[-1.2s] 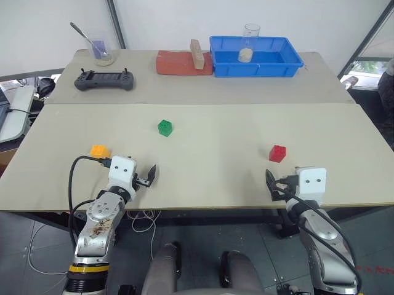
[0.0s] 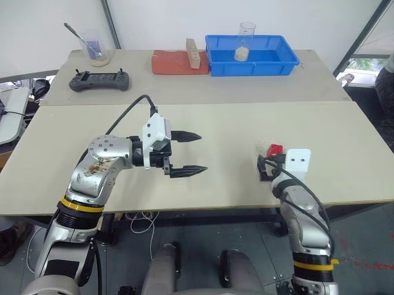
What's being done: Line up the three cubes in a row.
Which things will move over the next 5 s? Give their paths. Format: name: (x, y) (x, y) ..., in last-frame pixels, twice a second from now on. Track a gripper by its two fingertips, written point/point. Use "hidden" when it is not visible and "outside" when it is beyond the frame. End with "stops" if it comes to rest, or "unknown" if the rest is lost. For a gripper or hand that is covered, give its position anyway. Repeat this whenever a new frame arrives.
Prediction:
red cube: (275, 152) (275, 151) (268, 145) (245, 162) (235, 173) (241, 173) (243, 174) (246, 175) stops
green cube: hidden hidden (158, 129) (160, 128) (162, 128) (162, 128) (165, 127) (168, 127) (177, 125) (192, 135) (208, 153)
orange cube: hidden hidden hidden hidden (97, 154) (97, 154) (100, 152) stops
left gripper: (202, 138)/(208, 168) (201, 137)/(207, 167) (196, 140)/(203, 170) (180, 159)/(191, 187) (175, 171)/(187, 199) (173, 164)/(187, 190) (155, 141)/(175, 153) (156, 124)/(178, 130) (171, 122)/(186, 128) (188, 133)/(197, 140) (206, 149)/(211, 159)
right gripper: (259, 154)/(288, 153) (262, 152)/(283, 149) (259, 147)/(275, 144) (240, 168)/(249, 157) (233, 182)/(237, 165) (243, 181)/(244, 159) (230, 164)/(238, 140) (215, 145)/(233, 123) (221, 142)/(242, 121) (229, 151)/(249, 129) (237, 163)/(254, 139)

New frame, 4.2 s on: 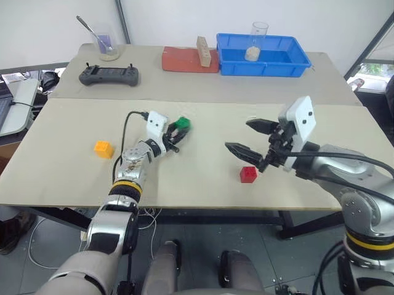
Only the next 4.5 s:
green cube: (183, 124) (199, 142) (215, 161) (223, 172) stops
orange cube: (104, 149) (103, 150) (102, 150) (100, 151) (96, 153) (99, 152) (100, 151) (104, 150) (171, 159) (193, 173)
left gripper: (177, 123)/(188, 128) (195, 139)/(203, 147) (213, 156)/(217, 166) (217, 161)/(221, 174) (183, 134)/(198, 153) (118, 145)/(144, 154) (79, 153)/(110, 154) (94, 150)/(114, 149) (168, 156)/(177, 165) (192, 169)/(196, 181)
right gripper: (225, 144)/(246, 123) (233, 156)/(251, 133) (240, 168)/(256, 143) (242, 174)/(255, 148) (228, 167)/(239, 140) (213, 163)/(222, 135) (201, 161)/(208, 131) (200, 155)/(209, 125) (215, 158)/(226, 128) (221, 163)/(234, 134)

